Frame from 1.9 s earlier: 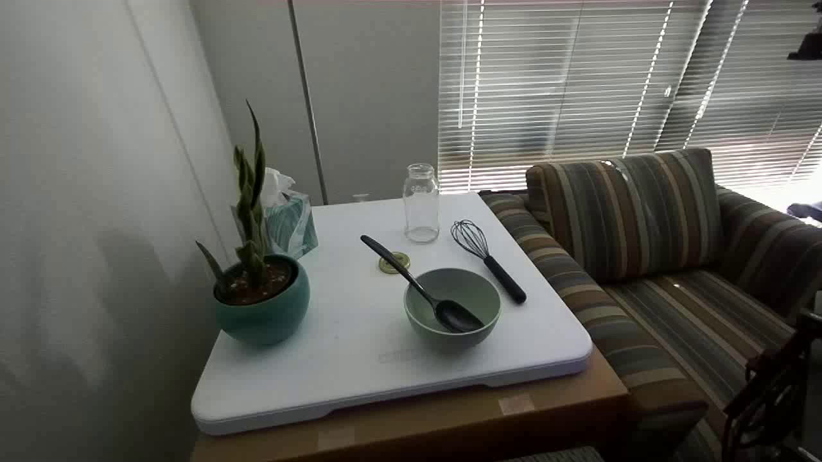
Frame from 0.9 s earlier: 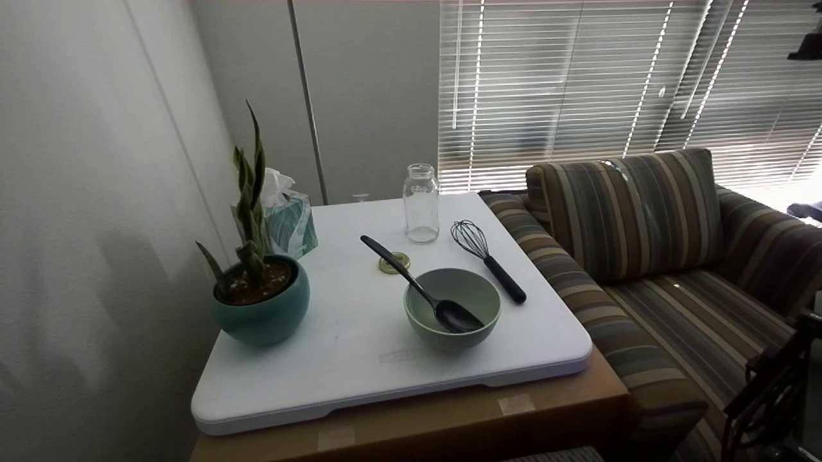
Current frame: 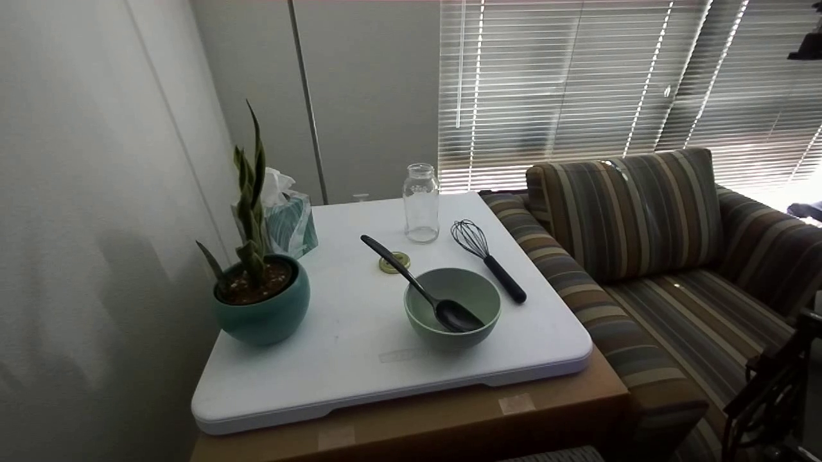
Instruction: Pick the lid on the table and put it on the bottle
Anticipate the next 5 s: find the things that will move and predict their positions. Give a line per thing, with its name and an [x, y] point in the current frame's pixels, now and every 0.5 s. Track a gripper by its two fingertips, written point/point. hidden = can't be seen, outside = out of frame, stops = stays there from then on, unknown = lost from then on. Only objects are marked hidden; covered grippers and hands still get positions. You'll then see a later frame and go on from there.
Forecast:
gripper: outside outside outside [641, 66]/[575, 61] [562, 135]/[513, 138] [509, 177]/[459, 182] [500, 210]/[450, 216] [490, 209]/[440, 213] [448, 215]/[401, 215] [433, 224]/[389, 230] [431, 232]/[391, 243]

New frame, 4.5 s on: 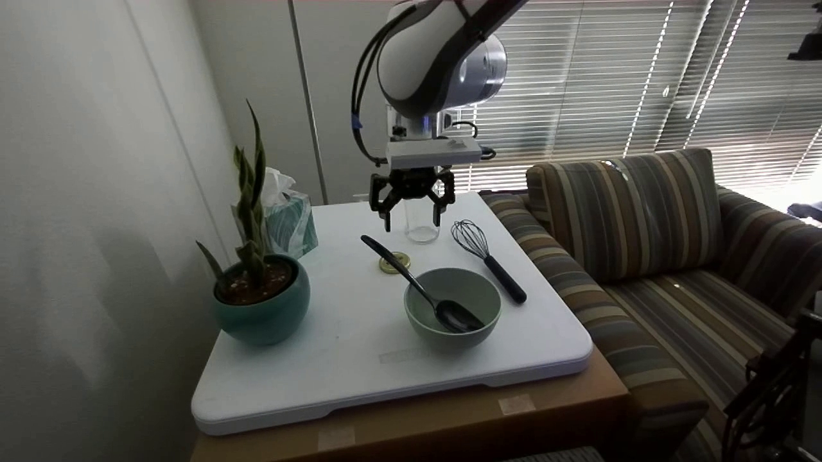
gold jar lid: [394, 263] [394, 263] [394, 263] [394, 263] [394, 263] [380, 246] [365, 229] [340, 184] [363, 130] [394, 105] [410, 124]
gripper: [433, 223]/[389, 228] [432, 231]/[392, 242] [424, 242]/[385, 253] [415, 251]/[377, 263] [412, 255]/[375, 266] [403, 253]/[376, 260] [380, 226]/[352, 235] [350, 177]/[320, 188] [368, 118]/[337, 129] [406, 97]/[378, 107] [421, 115]/[394, 124]

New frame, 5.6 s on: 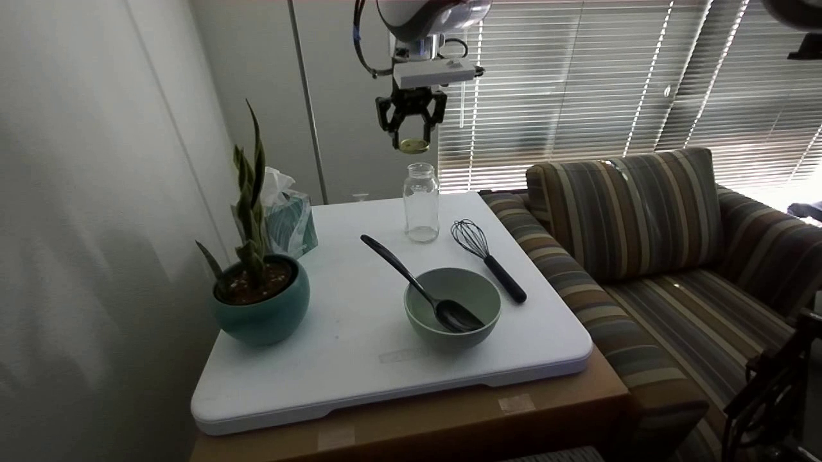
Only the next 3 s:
gold jar lid: [414, 146] [417, 156] [420, 166] stops
gripper: [425, 141]/[397, 146] [428, 151]/[401, 155] [431, 162]/[404, 165] [433, 165]/[406, 168] [435, 159]/[398, 163] [417, 113]/[374, 118] [419, 94]/[374, 100]

